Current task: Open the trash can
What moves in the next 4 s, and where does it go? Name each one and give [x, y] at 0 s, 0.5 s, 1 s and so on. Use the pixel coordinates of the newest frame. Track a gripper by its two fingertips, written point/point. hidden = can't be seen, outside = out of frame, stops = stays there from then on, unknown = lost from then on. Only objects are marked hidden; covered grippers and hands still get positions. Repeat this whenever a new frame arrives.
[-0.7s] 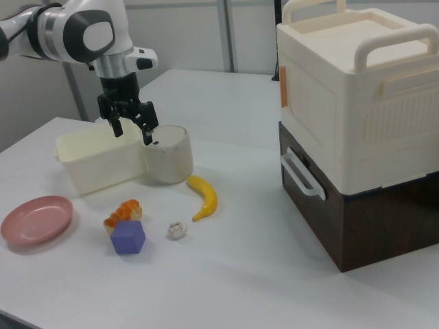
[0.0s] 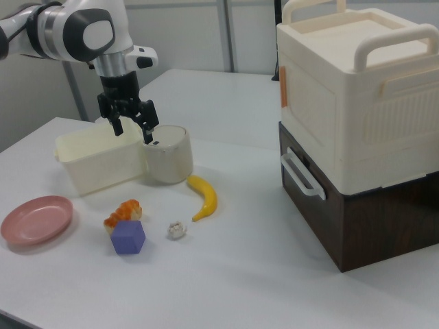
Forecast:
cream trash can lid: [165, 136] [165, 136] [165, 136] [165, 136] [165, 137] [165, 137] [167, 129] [169, 119] [169, 115]
gripper: [150, 142]/[123, 135] [150, 143]/[123, 136] [150, 144]/[132, 140] [167, 121]/[159, 119] [168, 126]/[166, 126] [165, 131]/[164, 131] [166, 138]/[165, 137] [166, 125]/[160, 124] [151, 126]/[125, 123]

